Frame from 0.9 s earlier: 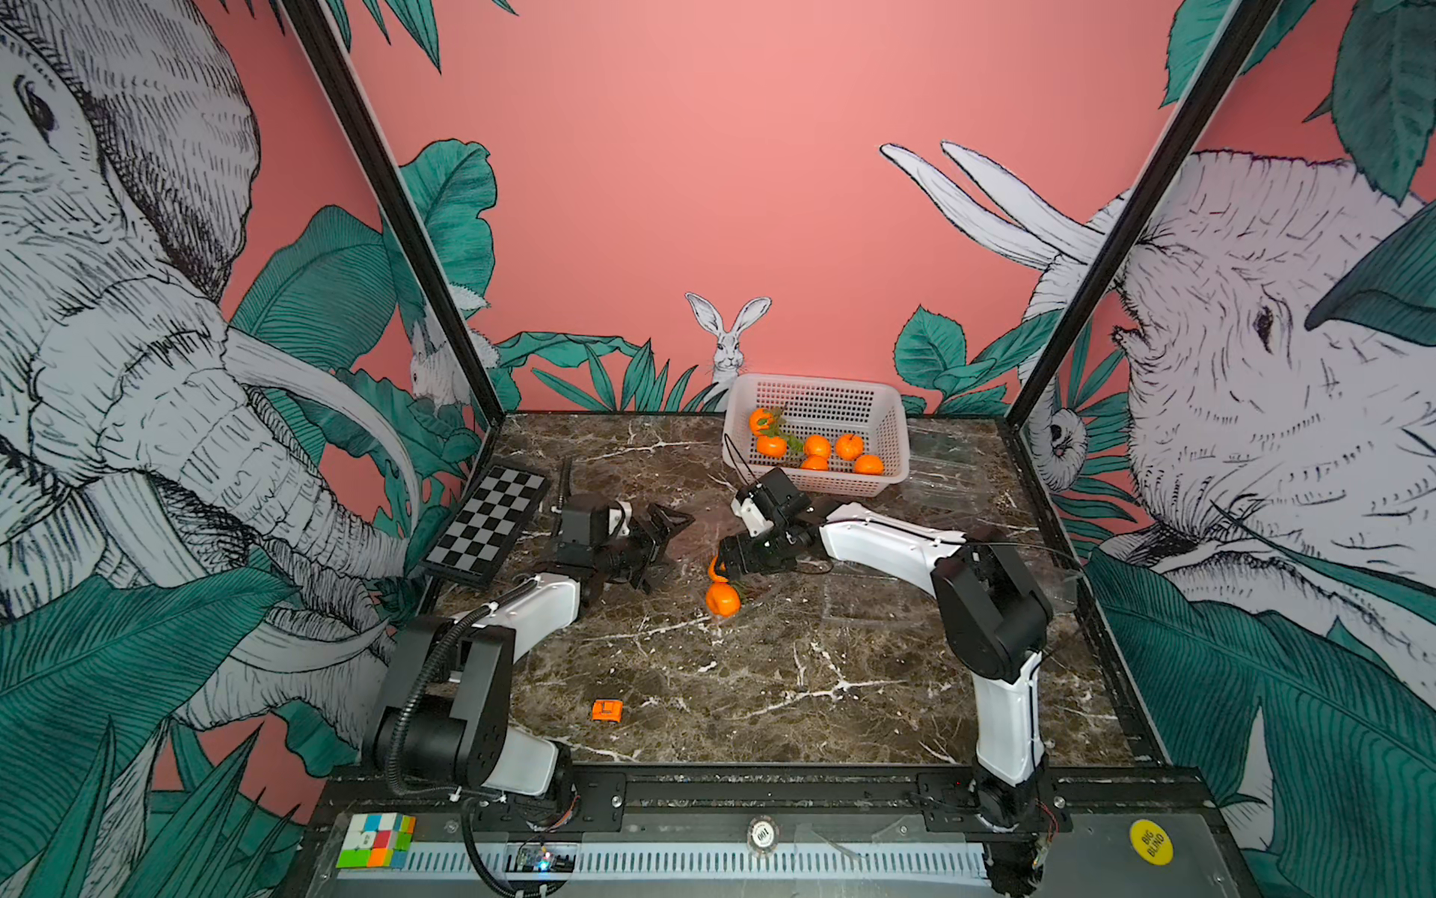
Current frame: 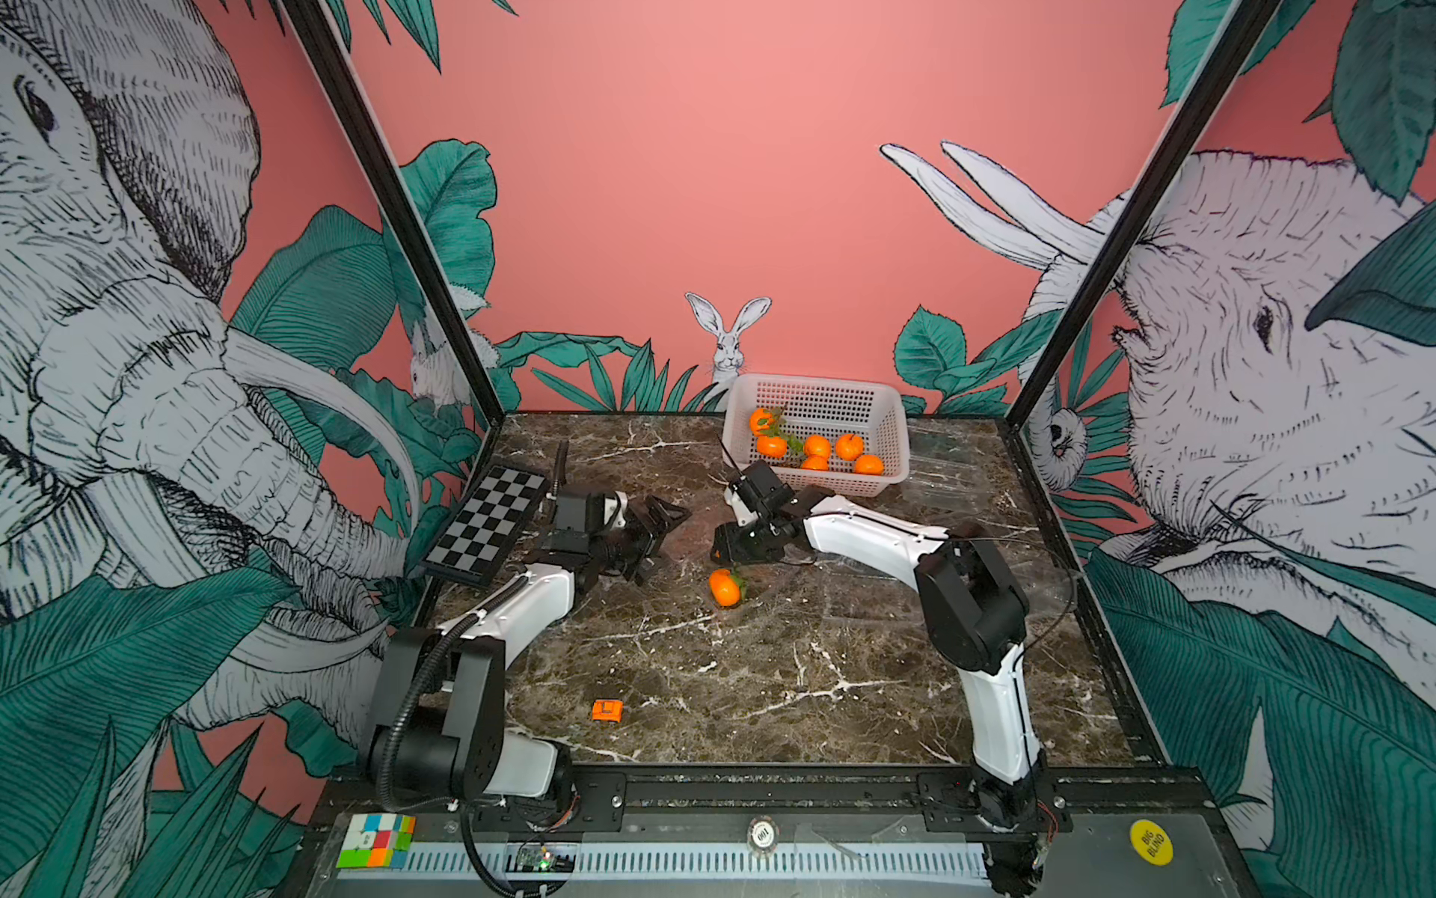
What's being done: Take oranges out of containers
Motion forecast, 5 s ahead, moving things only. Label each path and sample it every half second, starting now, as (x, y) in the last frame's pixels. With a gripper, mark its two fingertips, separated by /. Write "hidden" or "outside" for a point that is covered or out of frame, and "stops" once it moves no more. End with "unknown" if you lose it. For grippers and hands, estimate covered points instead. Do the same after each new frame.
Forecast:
leafy orange cluster: (725, 586) (741, 539) (784, 454) (806, 414) (814, 404) (814, 409) (814, 413) (837, 424) stops
robot's left gripper: (667, 555)/(688, 514) (659, 538)/(685, 500) (684, 480)/(720, 452) (748, 444)/(789, 425) (761, 447)/(801, 429) (764, 453)/(803, 435) (757, 465)/(797, 448) (726, 466)/(769, 451) (622, 461)/(669, 442) (513, 513)/(565, 489) (481, 552)/(537, 533)
robot's right gripper: (713, 557)/(742, 555) (724, 520)/(752, 522) (778, 423)/(800, 437) (834, 367)/(848, 389) (831, 380)/(843, 401) (829, 382)/(842, 406) (825, 379)/(843, 408) (834, 359)/(860, 391) (859, 383)/(898, 409) (931, 465)/(980, 493) (960, 515)/(1017, 538)

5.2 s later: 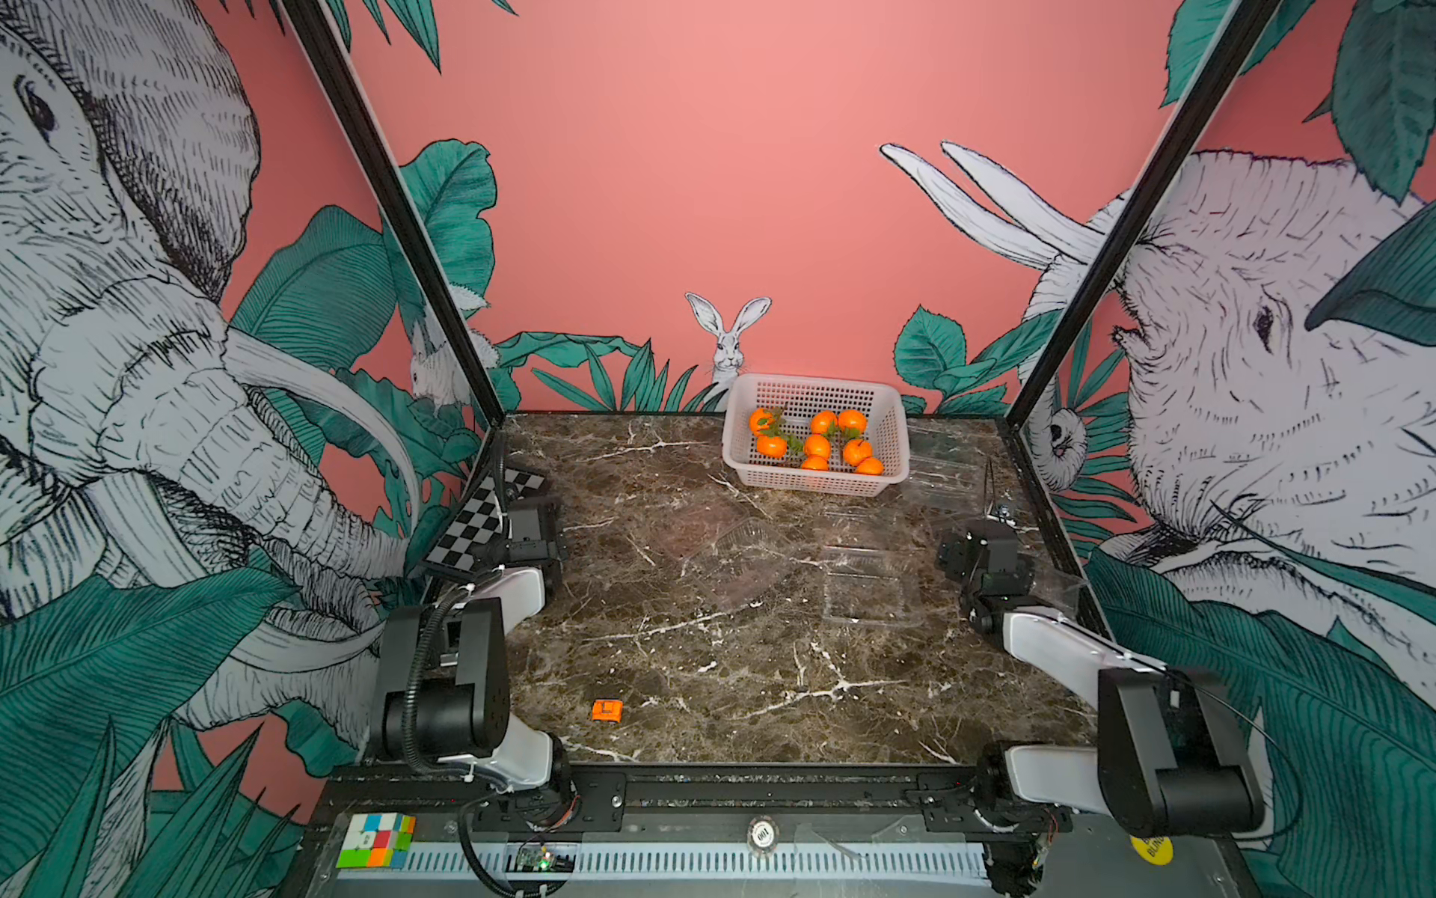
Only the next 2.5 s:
robot's left gripper: (483, 554)/(538, 536) (504, 561)/(561, 544) (520, 548)/(577, 537) (531, 538)/(587, 532) (541, 528)/(596, 527) (541, 529)/(596, 528)

